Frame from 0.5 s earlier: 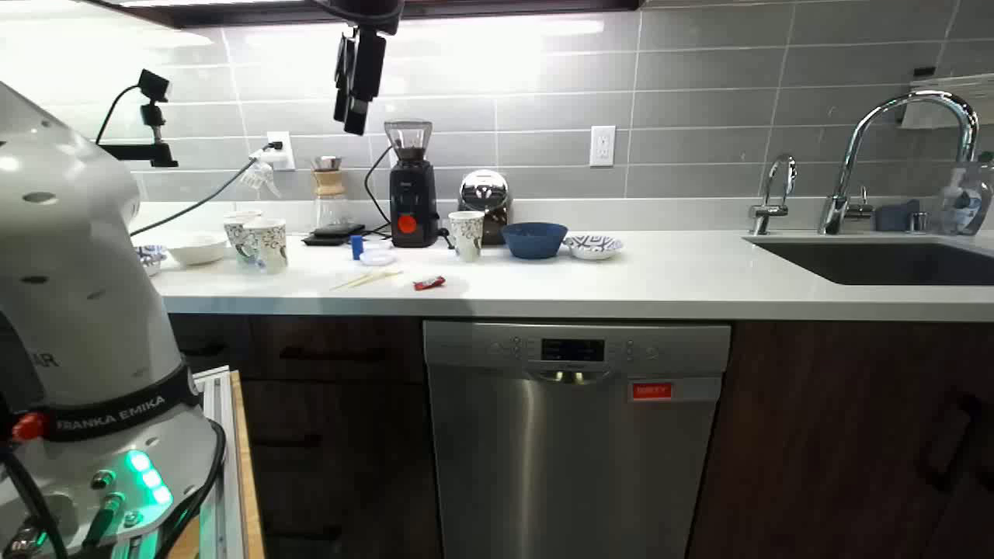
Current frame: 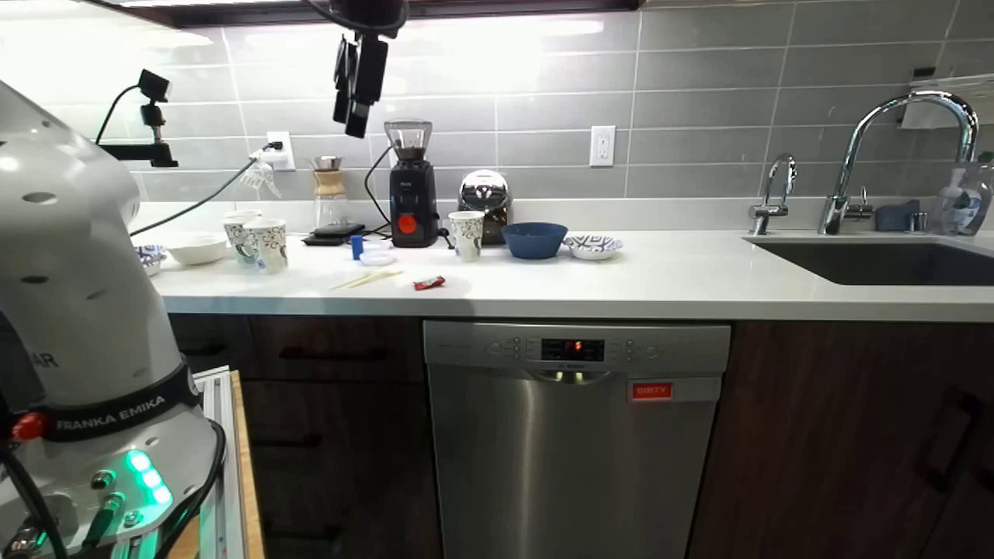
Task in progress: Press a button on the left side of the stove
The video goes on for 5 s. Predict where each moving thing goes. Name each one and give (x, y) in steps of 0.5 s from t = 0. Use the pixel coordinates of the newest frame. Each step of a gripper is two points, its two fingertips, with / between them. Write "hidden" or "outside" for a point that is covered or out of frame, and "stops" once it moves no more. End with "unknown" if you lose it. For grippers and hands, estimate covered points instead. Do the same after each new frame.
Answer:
gripper: (355, 136)/(344, 125) (395, 203)/(377, 174) (447, 277)/(424, 243) (464, 323)/(440, 288) (465, 322)/(441, 287) (458, 341)/(441, 311) (469, 345)/(465, 336) (480, 355)/(480, 355) (489, 354)/(489, 354) stops

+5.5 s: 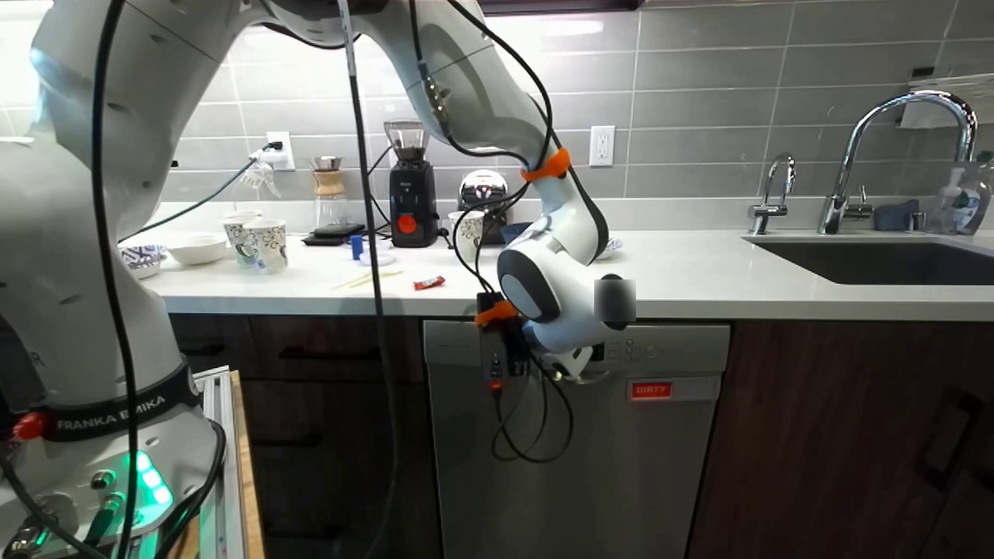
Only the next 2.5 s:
gripper: (490, 351)/(490, 351) (487, 356)/(487, 355) (513, 367)/(512, 367) (546, 306)/(545, 305) (551, 287)/(531, 272) (521, 275)/(478, 256)

